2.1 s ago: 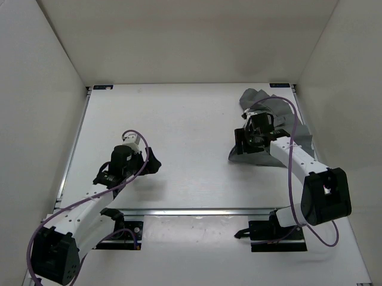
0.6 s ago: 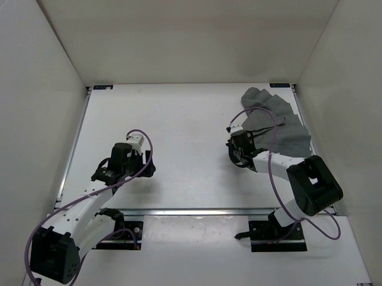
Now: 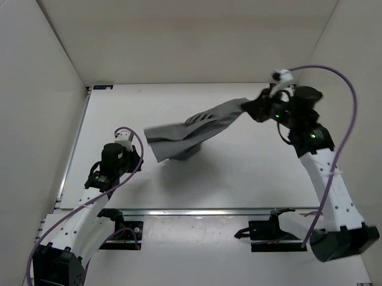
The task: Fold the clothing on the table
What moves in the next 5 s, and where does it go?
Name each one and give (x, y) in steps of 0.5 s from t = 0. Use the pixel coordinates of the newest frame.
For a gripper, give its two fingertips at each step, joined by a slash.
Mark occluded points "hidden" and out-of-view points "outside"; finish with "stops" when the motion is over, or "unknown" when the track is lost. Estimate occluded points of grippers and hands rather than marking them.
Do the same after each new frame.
gray pleated skirt: (192, 131) (204, 173) (192, 134) (198, 144) (205, 154) (205, 147) (201, 143) (200, 143) (201, 140) (204, 130) (201, 124)
robot's left gripper: (141, 160)/(143, 160) (140, 158)/(143, 158) (138, 158)/(140, 158) (141, 152)/(142, 152) (175, 154)/(181, 157) (192, 159)/(200, 172) (209, 158)/(217, 176) (218, 166)/(224, 185) (223, 171)/(223, 171) (180, 115)/(181, 115) (155, 101)/(156, 101)
robot's right gripper: (240, 106)/(240, 106) (242, 152)/(242, 152) (198, 107)/(198, 106) (241, 144)/(241, 144) (237, 149)/(237, 149) (234, 129)/(234, 129) (231, 129)/(231, 129) (231, 130)/(231, 130) (233, 130)/(233, 130) (246, 124)/(247, 124) (241, 94)/(241, 94)

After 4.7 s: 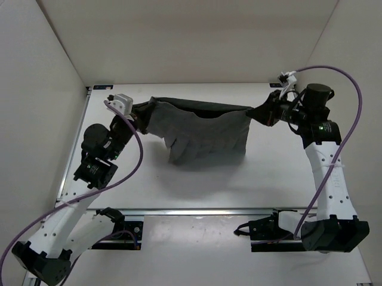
gray pleated skirt: (202, 128) (201, 121) (196, 110) (196, 138) (195, 155) (192, 145) stops
robot's left gripper: (152, 102)/(153, 103) (157, 82)/(158, 82) (154, 122)/(155, 122) (154, 155)/(155, 155) (153, 141)/(154, 140) (151, 139)/(157, 137) (142, 132)/(154, 128) (141, 154)/(152, 149) (142, 161)/(149, 158) (146, 161)/(147, 160) (147, 160)/(148, 160)
robot's right gripper: (248, 112)/(248, 112) (239, 79)/(239, 79) (233, 123)/(233, 123) (235, 163)/(235, 163) (221, 129)/(221, 129) (218, 126)/(218, 126) (226, 115)/(234, 116) (245, 128)/(254, 130) (245, 131)/(253, 134) (246, 132)/(248, 133) (241, 129)/(241, 129)

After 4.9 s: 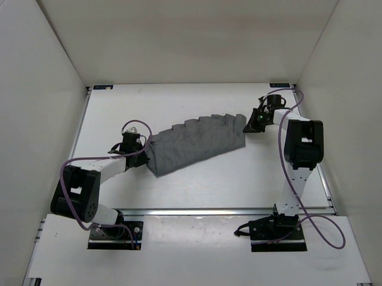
gray pleated skirt: (193, 143) (186, 146) (179, 148) stops
robot's left gripper: (147, 160)/(148, 160) (148, 160)/(149, 159) (148, 159)/(149, 159) (148, 159)/(149, 159) (144, 161)/(148, 159) (136, 157)/(142, 153) (127, 153)/(133, 149) (140, 155)/(146, 152) (152, 152)/(156, 150) (154, 156)/(155, 155) (154, 156)/(155, 155)
robot's right gripper: (243, 130)/(243, 130) (202, 124)/(202, 124) (163, 141)/(163, 141) (150, 156)/(150, 156) (149, 163)/(149, 163) (152, 168)/(152, 168) (149, 163)/(153, 161) (171, 137)/(179, 134) (206, 136)/(212, 138) (204, 143)/(208, 146) (193, 145)/(195, 146)

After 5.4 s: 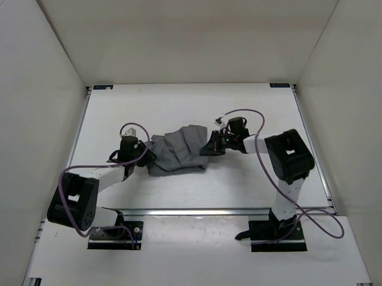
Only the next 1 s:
gray pleated skirt: (179, 151) (191, 154) (191, 154)
robot's left gripper: (154, 157)/(156, 155) (155, 146)/(160, 143) (147, 151)/(164, 148)
robot's right gripper: (201, 154)/(201, 154) (211, 157)/(214, 159) (223, 145)/(232, 147)

